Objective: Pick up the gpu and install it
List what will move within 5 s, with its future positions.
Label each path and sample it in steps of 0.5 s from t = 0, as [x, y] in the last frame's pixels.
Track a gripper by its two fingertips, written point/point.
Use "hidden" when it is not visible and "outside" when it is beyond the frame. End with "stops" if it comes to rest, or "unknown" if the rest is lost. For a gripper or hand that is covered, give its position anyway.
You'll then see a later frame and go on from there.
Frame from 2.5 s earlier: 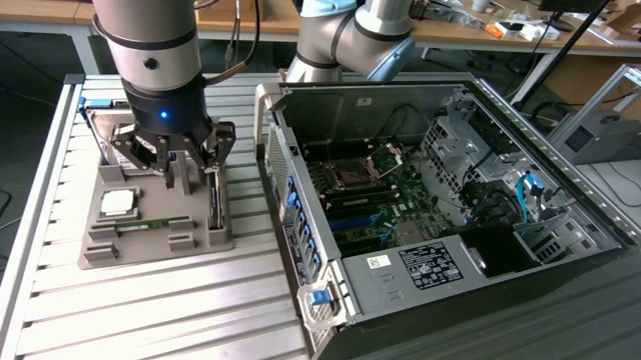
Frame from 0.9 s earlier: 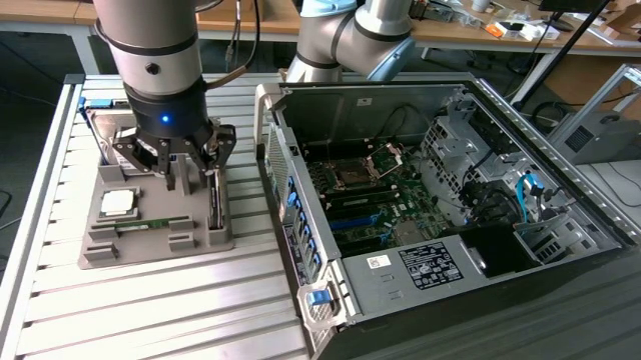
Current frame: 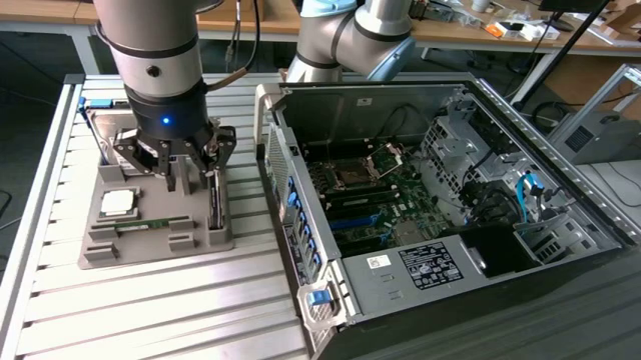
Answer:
robot gripper: [171, 190]/[204, 187] [172, 191]/[205, 188] [172, 192]/[205, 189] [173, 193]/[205, 190] [174, 194]/[207, 191] [178, 195]/[210, 193] [187, 196]/[218, 194] [200, 193]/[230, 191] [204, 189]/[233, 186] [204, 186]/[233, 183] [204, 183]/[232, 180]

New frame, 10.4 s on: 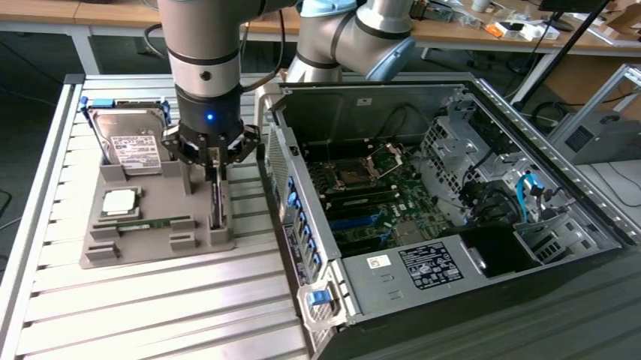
graphics card: [216, 189] [216, 187] [216, 186] [215, 184] [215, 183] [215, 182] [215, 180] [215, 178] [216, 176] stops
robot gripper: [208, 180]/[223, 179] [208, 178]/[223, 177] [208, 177]/[223, 176] [208, 175]/[223, 174] [208, 174]/[223, 173] [208, 173]/[223, 172] [208, 172]/[223, 171] [208, 170]/[223, 169] [208, 168]/[224, 167] stops

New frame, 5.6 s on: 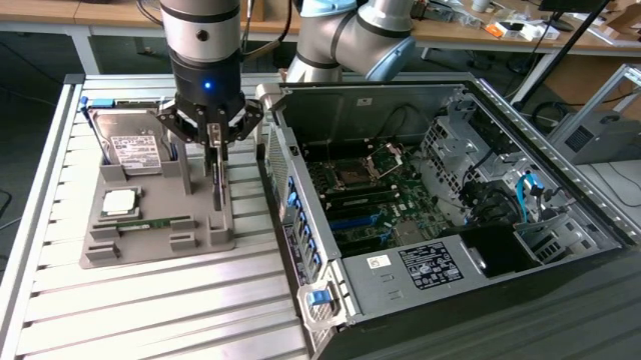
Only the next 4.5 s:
graphics card: [216, 168] [216, 165] [216, 163] [215, 160] [215, 156] [215, 154] [215, 150] [215, 146] [215, 143] [214, 141]
robot gripper: [208, 161]/[224, 160] [208, 158]/[224, 157] [208, 156]/[224, 155] [207, 153]/[223, 152] [207, 150]/[223, 149] [207, 148]/[223, 147] [207, 144]/[223, 143] [206, 140]/[223, 139] [206, 137]/[223, 136] [205, 135]/[223, 134]

